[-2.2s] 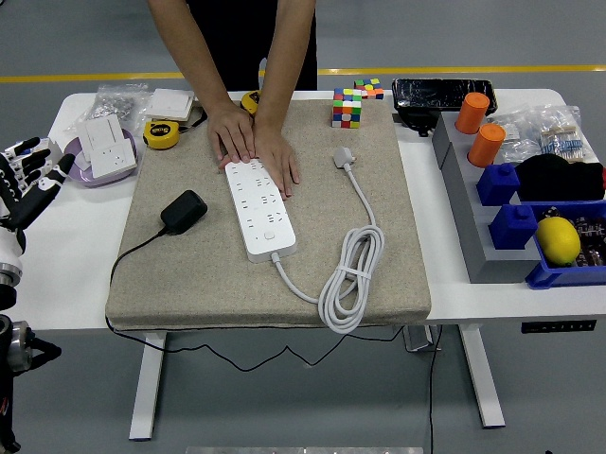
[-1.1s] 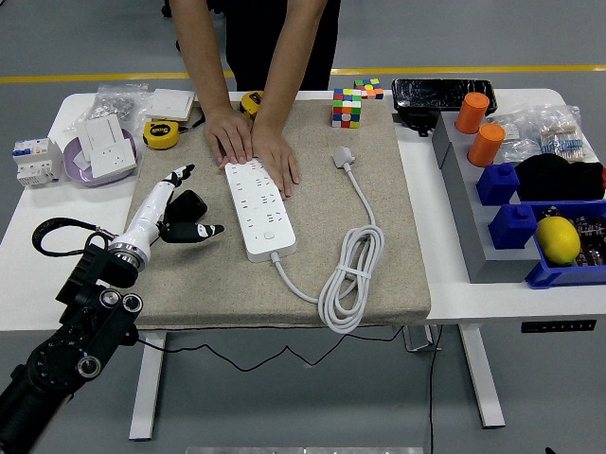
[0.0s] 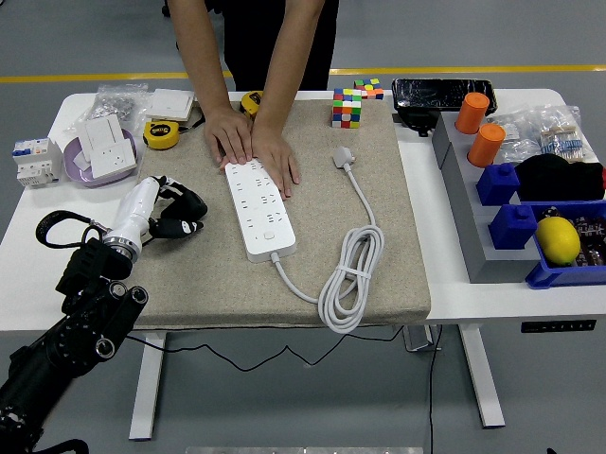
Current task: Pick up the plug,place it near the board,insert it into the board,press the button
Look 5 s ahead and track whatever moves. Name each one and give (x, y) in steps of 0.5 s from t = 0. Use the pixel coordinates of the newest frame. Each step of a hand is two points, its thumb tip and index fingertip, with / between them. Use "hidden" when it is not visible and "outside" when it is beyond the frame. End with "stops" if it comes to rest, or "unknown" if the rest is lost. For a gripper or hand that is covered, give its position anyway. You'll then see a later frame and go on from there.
black power adapter plug: (184, 212) (185, 210) (199, 192) (219, 188) (225, 193) (229, 200) (226, 200) (225, 202) stops
left robot hand: (202, 225)/(187, 192) (199, 221)/(187, 193) (211, 206)/(204, 175) (228, 203)/(225, 170) (235, 208)/(232, 176) (238, 215)/(236, 183) (235, 215)/(233, 183) (233, 218)/(232, 184) (230, 220)/(233, 185) (230, 220)/(234, 184) (231, 220)/(238, 185)

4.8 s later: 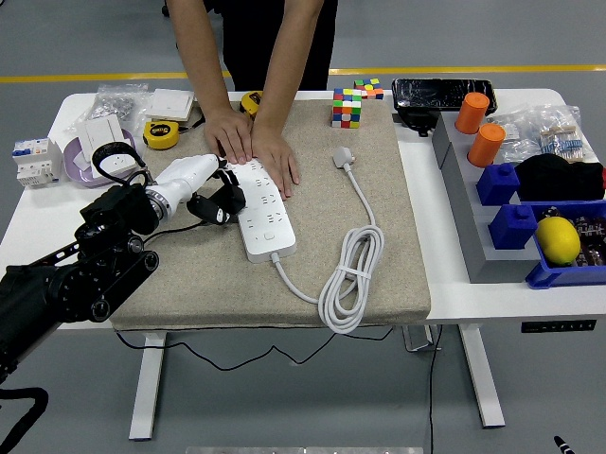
left robot hand: (229, 220)/(237, 184) (235, 220)/(240, 186) (238, 219)/(244, 180) (253, 196)/(248, 145) (190, 93)/(169, 76) (194, 160)/(185, 151) (218, 213)/(216, 190) (237, 204)/(225, 191) (258, 202)/(236, 186) (272, 207)/(253, 187) (288, 213)/(267, 188)

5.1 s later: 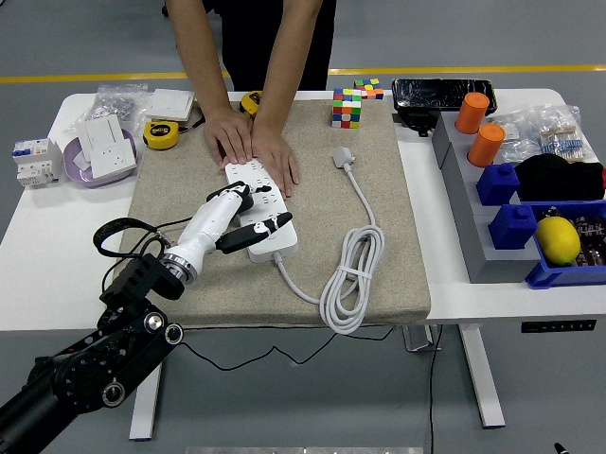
left robot hand: (291, 215)/(270, 188) (297, 222)/(277, 193) (306, 216)/(285, 183) (317, 227)/(297, 185) (266, 253)/(279, 220) (261, 260)/(276, 231) (259, 260)/(275, 236) (255, 261)/(273, 236) (233, 224)/(241, 201) (218, 199)/(201, 155) (230, 233)/(209, 172)

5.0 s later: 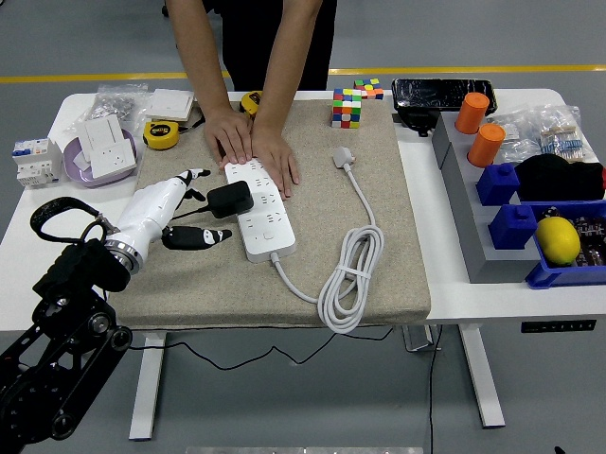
left robot hand: (230, 233)/(209, 172) (235, 251)/(233, 198) (246, 262)/(259, 225) (254, 270)/(267, 234) (257, 269)/(271, 234) (257, 265)/(271, 228) (255, 218)/(266, 182) (243, 151)/(241, 127) (260, 174)/(231, 144) (264, 202)/(237, 167) (249, 215)/(234, 177)

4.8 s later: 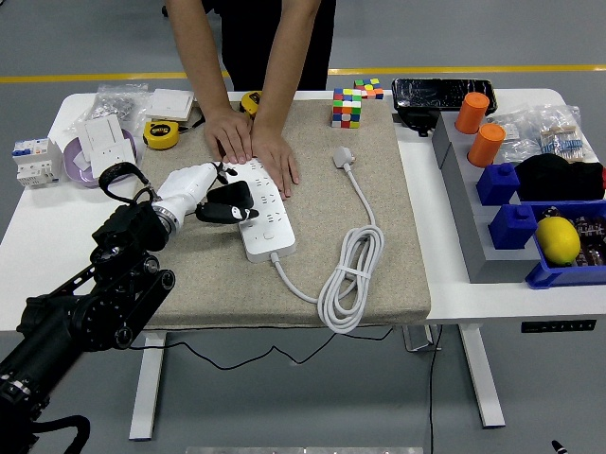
black power adapter plug: (230, 200) (230, 200) (231, 198) (232, 196) (226, 191) (203, 192) (194, 198) (197, 207) (198, 212) stops
left robot hand: (258, 213)/(236, 173) (237, 219)/(231, 183) (239, 214)/(233, 182) (241, 212)/(234, 180) (234, 207)/(226, 176) (212, 209)/(203, 179) (204, 214)/(193, 186) (210, 220)/(196, 191) (205, 199)/(187, 175) (126, 104)/(117, 99) (25, 133)/(51, 137)
human hand on the left: (252, 142)/(250, 159) (252, 142)/(250, 159) (252, 142)/(250, 159) (252, 142)/(250, 159) (252, 142)/(250, 159) (252, 142)/(250, 159) (252, 142)/(250, 159) (251, 115)/(248, 131) (245, 9)/(241, 23) outside outside
human hand on the right: (220, 168)/(285, 199) (220, 168)/(285, 199) (220, 168)/(285, 199) (220, 168)/(285, 199) (220, 168)/(284, 199) (219, 168)/(284, 199) (219, 168)/(284, 199) (238, 133)/(291, 161) (320, 4)/(315, 11) outside outside

